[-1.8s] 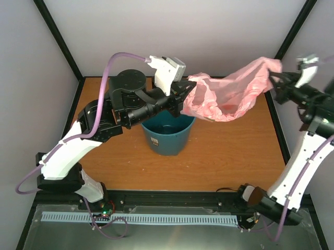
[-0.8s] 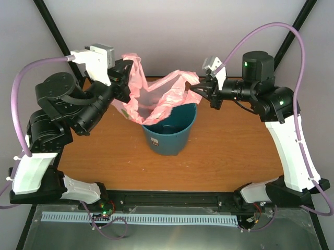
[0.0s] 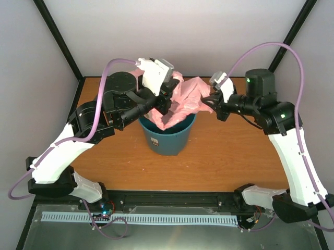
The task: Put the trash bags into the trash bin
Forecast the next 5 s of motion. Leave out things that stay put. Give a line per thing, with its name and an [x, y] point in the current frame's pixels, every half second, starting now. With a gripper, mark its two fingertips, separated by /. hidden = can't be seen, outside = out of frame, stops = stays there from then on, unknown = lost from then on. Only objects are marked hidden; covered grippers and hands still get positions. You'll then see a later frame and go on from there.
pink plastic trash bag: [172, 99] [179, 104] [173, 104] [173, 104] [176, 108] [178, 111] [176, 112] [176, 114] [175, 113] [173, 114] [170, 115]
robot's left gripper: [178, 79]/[178, 79] [184, 83]/[184, 83] [140, 76]/[162, 95] [104, 76]/[129, 80] [129, 90]/[142, 93] [157, 99]/[164, 102] [166, 109]/[172, 111] [165, 118]/[170, 120] [152, 104]/[164, 108] [136, 99]/[151, 102] [127, 117]/[141, 123]
robot's right gripper: [202, 100]/[203, 100] [209, 104]/[209, 104] [211, 101]/[212, 101] [211, 99]/[211, 99] [212, 99]/[212, 98] [209, 100]/[209, 99] [206, 102]/[206, 101] [202, 105]/[203, 105] [202, 107]/[202, 106] [203, 108]/[203, 107] [205, 108]/[205, 107]

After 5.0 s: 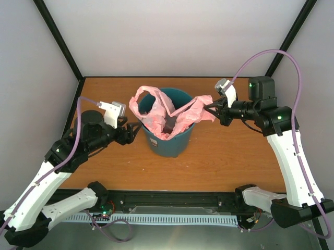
pink plastic trash bag: [170, 115] [170, 115] [171, 114] [170, 114] [171, 118] [170, 119] [170, 122] [171, 121] [172, 120] stops
robot's left gripper: [127, 119]/[141, 124] [127, 124]/[140, 133] [141, 112]/[150, 118] [142, 111]/[142, 111] [136, 122]/[136, 122] [133, 123]/[133, 123] [135, 129]/[135, 129] [136, 126]/[136, 126] [140, 127]/[140, 127] [145, 126]/[145, 126] [145, 126]/[145, 126]
robot's right gripper: [205, 108]/[206, 107] [205, 108]/[205, 107] [205, 110]/[205, 109] [208, 113]/[208, 113] [212, 123]/[212, 123] [214, 125]/[214, 125] [212, 130]/[212, 130] [210, 127]/[211, 125] [217, 131]/[224, 123] [213, 141]/[216, 133] [198, 137]/[203, 125]

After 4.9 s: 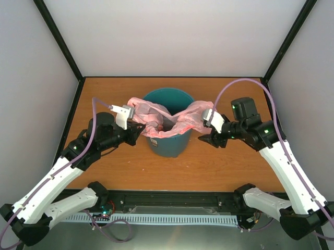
pink plastic trash bag: [172, 119] [170, 118] [167, 120] [166, 123] [165, 125] [168, 125] [171, 123] [174, 120] stops
robot's left gripper: [145, 126]/[145, 126] [142, 126]/[142, 126] [138, 127]/[138, 127] [130, 131]/[130, 131] [126, 130]/[126, 130] [135, 131]/[135, 131] [145, 130]/[145, 130] [139, 129]/[147, 131] [119, 127]/[135, 131] [110, 117]/[127, 121] [119, 109]/[135, 115]
robot's right gripper: [199, 138]/[204, 126] [195, 133]/[199, 124] [199, 133]/[199, 133] [202, 146]/[202, 145] [202, 147]/[202, 147] [199, 141]/[199, 140] [199, 137]/[200, 136] [202, 138]/[207, 129] [207, 148]/[212, 134] [210, 134]/[218, 121] [208, 124]/[219, 112]

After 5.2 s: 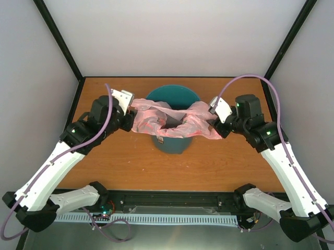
pink plastic trash bag: [174, 120] [173, 119] [173, 119] [171, 119] [171, 118] [171, 118] [171, 115] [172, 111] [172, 108] [171, 109] [170, 115]
robot's left gripper: [126, 107]/[136, 111] [133, 103]/[133, 103] [134, 103]/[134, 103] [134, 105]/[134, 105] [133, 104]/[133, 104] [132, 104]/[132, 104] [130, 102]/[130, 102] [140, 95]/[140, 95] [147, 105]/[147, 105] [146, 114]/[146, 114] [140, 129]/[140, 129]
robot's right gripper: [208, 121]/[215, 113] [209, 114]/[209, 113] [209, 121]/[218, 111] [207, 121]/[212, 116] [208, 116]/[209, 115] [205, 121]/[213, 112] [206, 109]/[206, 108] [198, 98]/[199, 98] [191, 103]/[191, 103] [192, 107]/[193, 106] [203, 119]/[204, 119]

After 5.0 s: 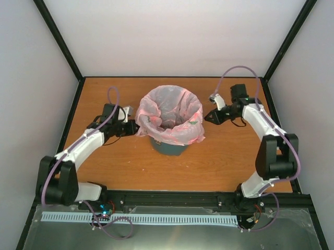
pink plastic trash bag: [170, 116] [171, 116] [170, 116] [171, 117] [173, 117] [174, 117] [175, 117] [177, 117] [180, 117] [181, 119] [183, 121]
teal trash bin: [170, 120] [170, 120] [170, 120] [171, 120] [172, 120] [173, 120] [174, 120] [176, 119] [177, 119] [179, 120] [181, 122]
robot's left gripper: [139, 128]/[139, 128] [131, 138]/[140, 136] [138, 138]/[144, 137] [143, 136]/[143, 136] [143, 149]/[143, 149] [132, 141]/[138, 139] [135, 132]/[140, 129] [155, 141]/[155, 141] [147, 136]/[153, 135] [133, 140]/[142, 139] [131, 140]/[141, 139]
robot's right gripper: [204, 119]/[207, 118] [211, 138]/[218, 129] [197, 147]/[201, 136] [198, 140]/[199, 139] [202, 147]/[202, 147] [205, 148]/[208, 140] [205, 126]/[210, 116] [197, 118]/[202, 109] [186, 105]/[190, 98] [181, 119]/[182, 115] [180, 139]/[181, 135]

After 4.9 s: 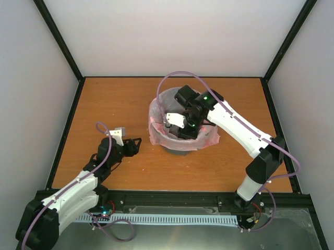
pink plastic trash bag: [182, 121] [186, 123] [185, 122] [185, 121] [185, 122] [185, 122] [185, 121] [185, 121] [183, 120] [178, 116] [178, 115]
robot's left gripper: [131, 140]/[141, 139] [131, 140]/[141, 140] [131, 140]/[141, 140] [131, 141]/[141, 140] [131, 141]/[141, 140] [131, 140]/[141, 140] [130, 140]/[141, 140] [134, 141]/[144, 140] [148, 136]/[156, 135] [151, 144]/[159, 144] [138, 132]/[150, 131]
robot's right gripper: [180, 139]/[181, 135] [179, 126]/[180, 122] [186, 132]/[187, 130] [187, 139]/[188, 137] [186, 133]/[187, 131] [184, 123]/[185, 120] [210, 110]/[213, 106] [222, 130]/[233, 125] [210, 135]/[218, 131] [200, 131]/[207, 128] [216, 124]/[224, 120]

